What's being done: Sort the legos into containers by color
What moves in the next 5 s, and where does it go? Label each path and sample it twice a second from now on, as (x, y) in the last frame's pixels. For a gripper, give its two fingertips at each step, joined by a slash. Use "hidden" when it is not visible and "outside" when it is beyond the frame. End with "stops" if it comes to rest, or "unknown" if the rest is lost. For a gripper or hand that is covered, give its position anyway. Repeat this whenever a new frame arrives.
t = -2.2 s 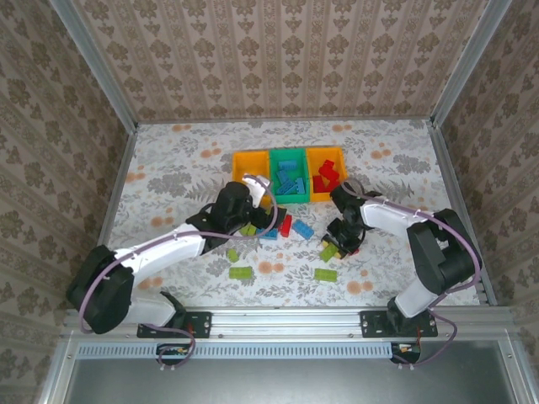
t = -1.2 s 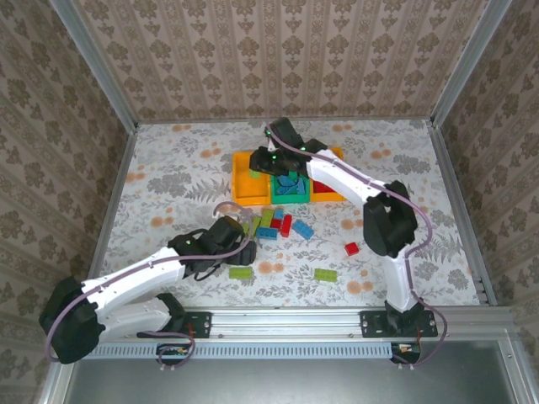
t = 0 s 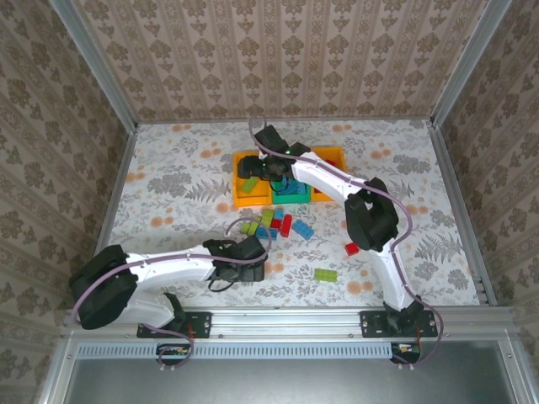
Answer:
long green brick: (325, 274) (325, 274) (325, 274) (325, 274) (325, 274) (325, 274) (325, 274) (325, 274) hidden hidden (256, 174)
robot's left gripper: (226, 270)/(255, 270) (230, 270)/(250, 270) (235, 265)/(255, 265) (242, 219)/(262, 219) (240, 178)/(259, 178) (240, 172)/(262, 172) (232, 177)/(260, 178) (227, 187)/(255, 188) (217, 196)/(246, 197) (211, 228)/(239, 229) (215, 253)/(244, 254)
robot's right gripper: (243, 172)/(264, 174) (248, 158)/(275, 162) (274, 173)/(301, 176) (299, 208)/(326, 204) (309, 235)/(335, 231) (316, 266)/(345, 267) (315, 274)/(345, 276) (317, 273)/(337, 274) (297, 233)/(315, 234) (253, 176)/(270, 178) (245, 171)/(260, 175)

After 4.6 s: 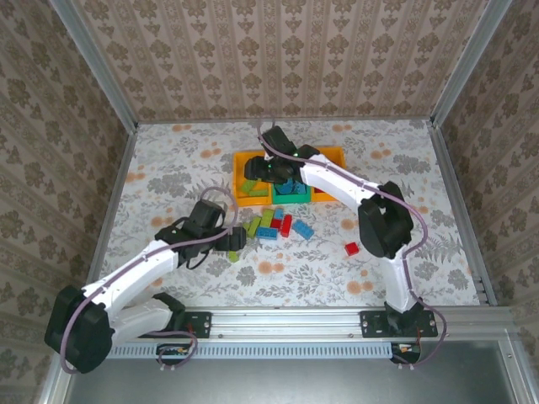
long green brick: hidden (256, 174) (256, 181) (257, 188) (257, 189) (257, 189) (257, 189) (257, 189) (257, 189) hidden (257, 189)
small green brick: (232, 255) hidden hidden hidden hidden hidden hidden hidden hidden (259, 178) (259, 178)
robot's left gripper: (211, 235)/(240, 236) (215, 257)/(243, 258) (216, 263)/(243, 260) (222, 260)/(242, 258) (230, 254)/(237, 254) (234, 223)/(240, 223) (242, 180)/(248, 180) (240, 178)/(251, 177) (236, 179)/(259, 178) (237, 185)/(260, 186) (236, 206)/(263, 211)
robot's right gripper: (250, 173)/(266, 176) (244, 171)/(261, 176) (240, 168)/(260, 175) (239, 168)/(261, 175) (247, 173)/(269, 178) (283, 199)/(310, 198) (330, 243)/(359, 242) (340, 248)/(368, 250) (346, 249)/(358, 250) (340, 225)/(349, 226) (326, 176)/(334, 177)

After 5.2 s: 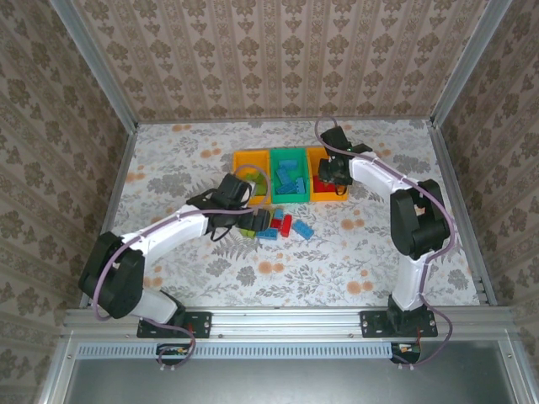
robot's left gripper: (236, 213)/(263, 219) (233, 224)/(259, 230) (223, 226)/(249, 229) (221, 226)/(246, 227) (213, 228)/(238, 229) (212, 229)/(237, 230) (217, 235)/(241, 238) (224, 235)/(238, 237) (230, 231)/(237, 231) (237, 186)/(245, 186) (239, 178)/(251, 178)
robot's right gripper: (325, 177)/(333, 178) (317, 176)/(338, 180) (317, 176)/(338, 180) (316, 176)/(338, 180) (316, 176)/(338, 180) (316, 176)/(337, 180) (315, 176)/(338, 180) (315, 176)/(337, 180) (315, 177)/(338, 181) (308, 182)/(331, 185) (310, 198)/(333, 199)

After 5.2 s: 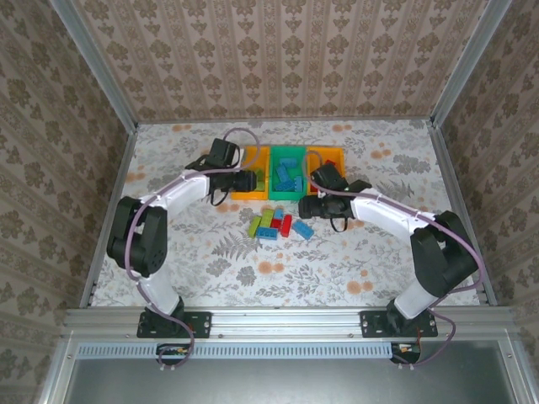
long blue brick: (303, 229) (303, 229) hidden hidden hidden hidden hidden (291, 169) stops
long green brick: (254, 226) (254, 226) (254, 226) (254, 226) (254, 226) (254, 226) (253, 225) (251, 223) (250, 222) hidden (257, 169)
robot's left gripper: (238, 183)/(252, 183) (232, 186)/(250, 187) (226, 200)/(246, 201) (227, 206)/(248, 208) (234, 229)/(254, 234) (239, 233)/(257, 238) (243, 228)/(254, 230) (241, 227)/(249, 228) (243, 223)/(249, 224) (244, 183)/(250, 183) (248, 169)/(255, 169)
robot's right gripper: (305, 210)/(328, 209) (297, 230)/(317, 222) (306, 235)/(315, 231) (302, 192)/(309, 191) (290, 178)/(298, 179) (287, 179)/(303, 180) (292, 191)/(309, 192) (293, 192)/(310, 193) (293, 192)/(310, 193) (294, 197)/(312, 197) (292, 212)/(310, 212)

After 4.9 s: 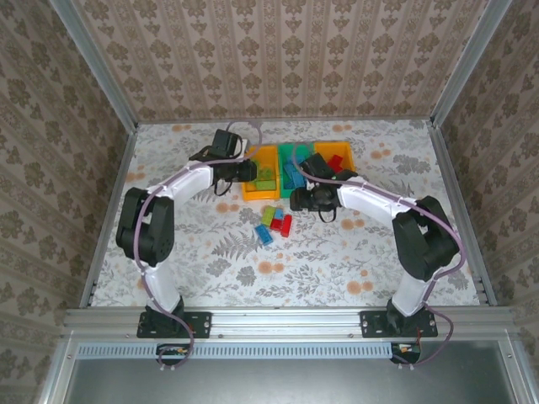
long green brick: (254, 167) (264, 172) (264, 174) hidden hidden hidden (265, 177) stops
long red brick: (286, 225) (286, 225) (286, 225) (288, 226) (290, 226) (293, 226) (308, 207) hidden hidden hidden hidden
robot's left gripper: (247, 173)/(253, 173) (247, 171)/(259, 171) (246, 176)/(259, 177) (250, 179)/(263, 180) (250, 180)/(263, 180) (250, 181)/(263, 182) (246, 187)/(260, 188) (246, 208)/(265, 213) (245, 231)/(269, 242) (248, 233)/(273, 244) (255, 234)/(274, 239)
robot's right gripper: (295, 205)/(313, 205) (283, 219)/(300, 219) (286, 222)/(296, 223) (285, 224)/(299, 225) (283, 225)/(298, 226) (288, 227)/(297, 227) (311, 201)/(320, 202) (333, 166)/(341, 167) (327, 167)/(348, 171) stops

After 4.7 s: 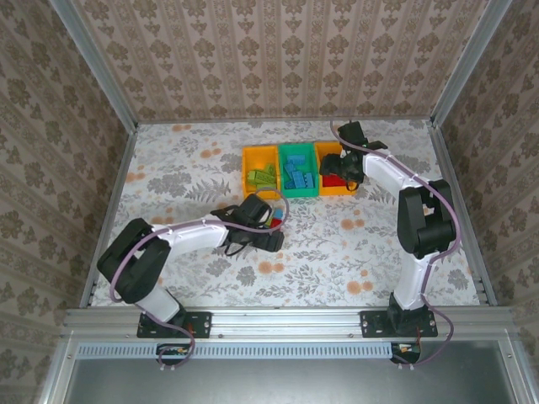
robot's left gripper: (251, 233)/(276, 241) (256, 236)/(270, 239) (256, 236)/(265, 238) (259, 214)/(267, 217) (285, 171)/(292, 173) (292, 165)/(299, 166) (285, 165)/(307, 166) (269, 171)/(293, 172) (262, 168)/(286, 169) stops
robot's right gripper: (326, 171)/(348, 176) (326, 170)/(348, 175) (326, 170)/(348, 175) (327, 175)/(349, 180) (317, 201)/(339, 203) (295, 222)/(317, 219) (288, 224)/(310, 220) (276, 221)/(298, 216) (271, 218)/(292, 215) (276, 219)/(286, 217) (283, 218)/(290, 216)

